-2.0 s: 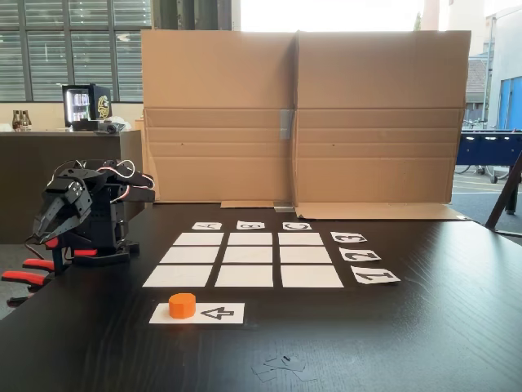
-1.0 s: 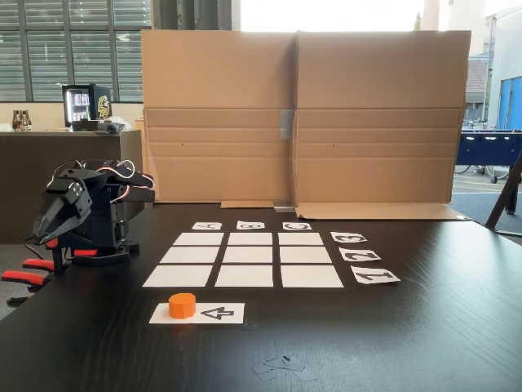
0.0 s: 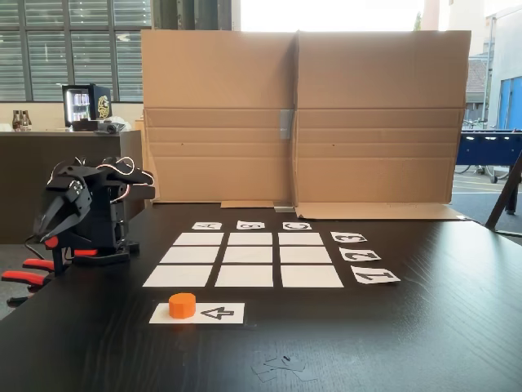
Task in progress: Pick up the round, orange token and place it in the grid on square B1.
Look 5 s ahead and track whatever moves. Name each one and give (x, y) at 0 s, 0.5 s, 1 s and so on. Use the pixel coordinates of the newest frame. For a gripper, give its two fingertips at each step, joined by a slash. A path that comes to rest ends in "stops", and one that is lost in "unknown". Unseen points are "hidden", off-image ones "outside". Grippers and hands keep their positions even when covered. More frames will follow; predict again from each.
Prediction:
black robot gripper: (37, 242)/(39, 238) (46, 220)/(47, 217) (68, 218)/(70, 215) (87, 225)/(89, 222) (104, 233)/(107, 230) (124, 246)/(132, 241) (146, 265)/(167, 259) (161, 277)/(194, 259) (168, 286)/(207, 265) (173, 296)/(215, 280) (176, 299)/(216, 289)

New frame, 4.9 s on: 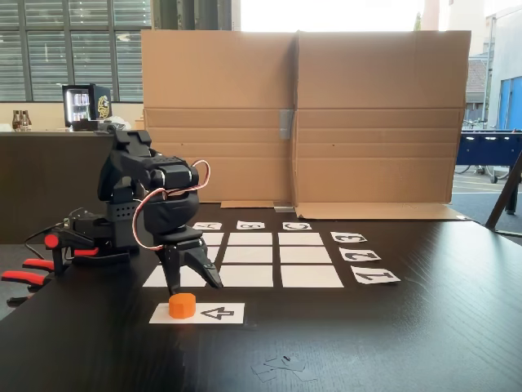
orange token: (182, 305) (177, 300) (173, 294) (190, 270) (213, 241) (236, 212) (235, 230) (235, 248) (235, 266) stops
black robot gripper: (176, 300)/(219, 287) (173, 297)/(203, 294) (170, 294)/(186, 301) (186, 271)/(201, 277) (206, 243)/(224, 245) (227, 215)/(247, 214) (227, 232)/(247, 233) (227, 250)/(247, 253) (228, 268)/(247, 272) (190, 251)/(204, 253) (153, 234)/(161, 234)

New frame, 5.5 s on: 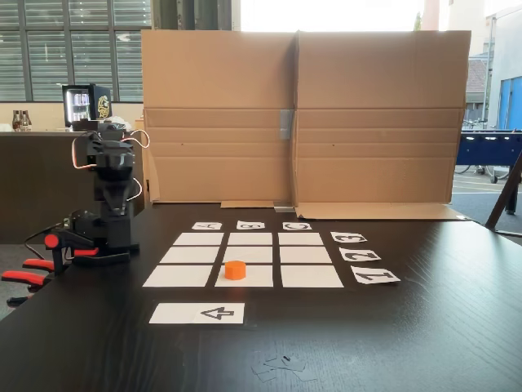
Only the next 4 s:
black robot gripper: (116, 217)/(118, 215) (86, 228)/(88, 225) (56, 239)/(59, 236) (38, 245)/(41, 242) stops

